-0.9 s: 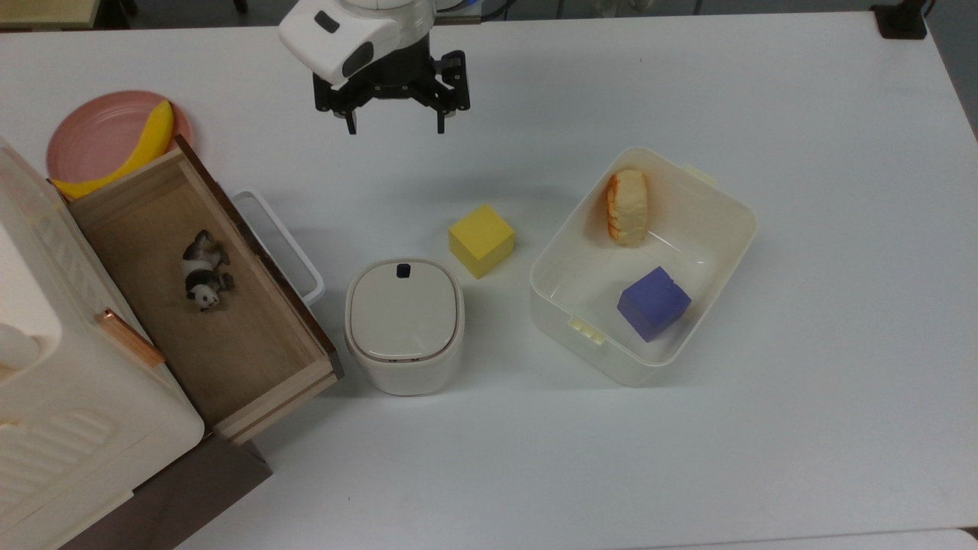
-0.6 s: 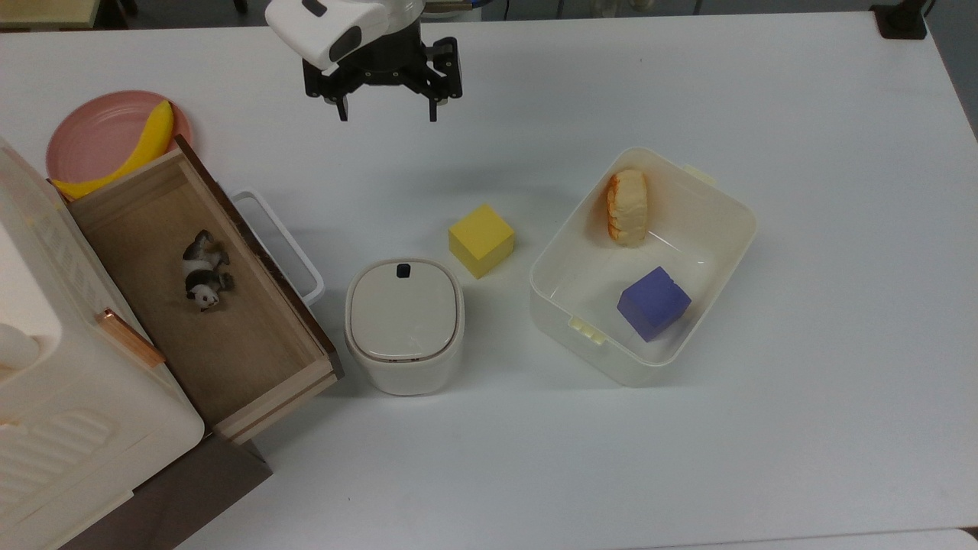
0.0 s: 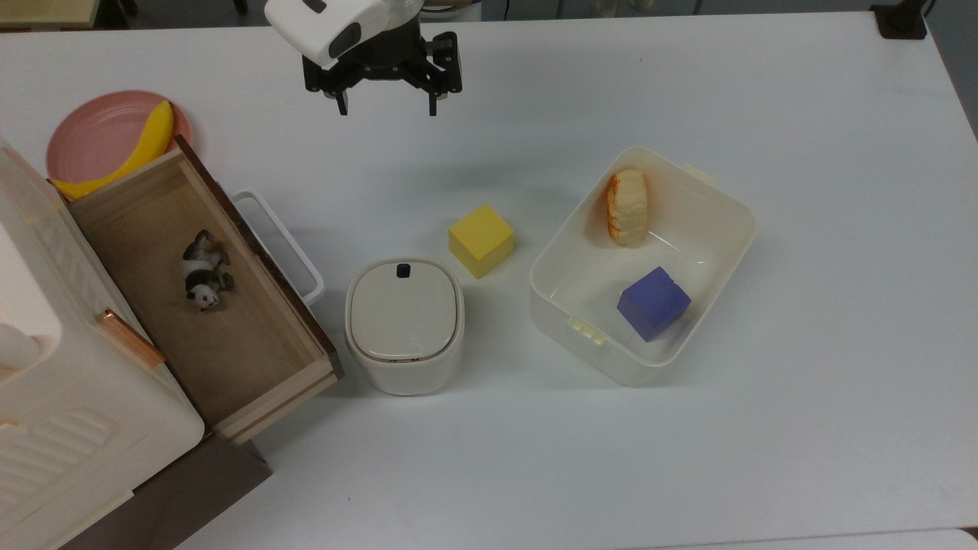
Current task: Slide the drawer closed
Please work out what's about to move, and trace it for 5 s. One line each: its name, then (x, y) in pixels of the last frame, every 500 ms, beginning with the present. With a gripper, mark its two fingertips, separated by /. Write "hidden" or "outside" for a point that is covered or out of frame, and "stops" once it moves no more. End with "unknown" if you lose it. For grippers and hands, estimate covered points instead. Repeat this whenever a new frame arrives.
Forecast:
wooden drawer with white handle: (196, 292) (196, 292) (196, 292) (196, 292) (196, 292) (167, 307) (122, 331) (96, 346) (87, 352) stops
toy panda: (205, 270) (205, 270) (205, 270) (205, 270) (205, 270) (176, 285) hidden hidden hidden hidden hidden
gripper: (348, 111)/(430, 110) (348, 111)/(429, 111) (371, 123)/(405, 125) (322, 149)/(333, 155) (336, 217)/(337, 217) (289, 255)/(290, 255) (213, 279)/(214, 279) (196, 289)/(197, 290) (170, 287)/(170, 288) (234, 207)/(254, 215) (305, 120)/(389, 126)

